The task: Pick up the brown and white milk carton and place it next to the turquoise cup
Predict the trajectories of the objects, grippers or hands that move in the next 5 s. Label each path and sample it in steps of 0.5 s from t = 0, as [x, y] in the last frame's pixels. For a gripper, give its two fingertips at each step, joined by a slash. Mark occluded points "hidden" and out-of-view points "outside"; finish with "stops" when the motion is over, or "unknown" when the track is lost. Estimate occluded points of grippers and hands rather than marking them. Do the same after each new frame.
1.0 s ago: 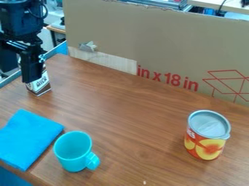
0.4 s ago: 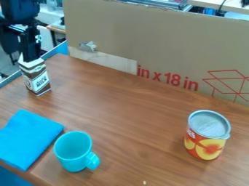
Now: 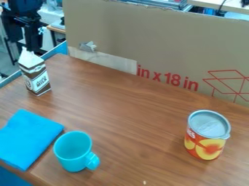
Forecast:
brown and white milk carton: [35, 73] [35, 73] [35, 73] [37, 74] [54, 57] [61, 71] [67, 84] [73, 98] [79, 101] stops
black robot gripper: [16, 41]/[34, 50] [14, 43]/[31, 51] [15, 53]/[33, 59] [16, 62]/[33, 66] [32, 46]/[48, 50] [39, 59]/[56, 64] [46, 72]/[64, 78] [53, 85]/[73, 91] [58, 90]/[79, 96] [56, 79]/[79, 87] [45, 69]/[69, 80]

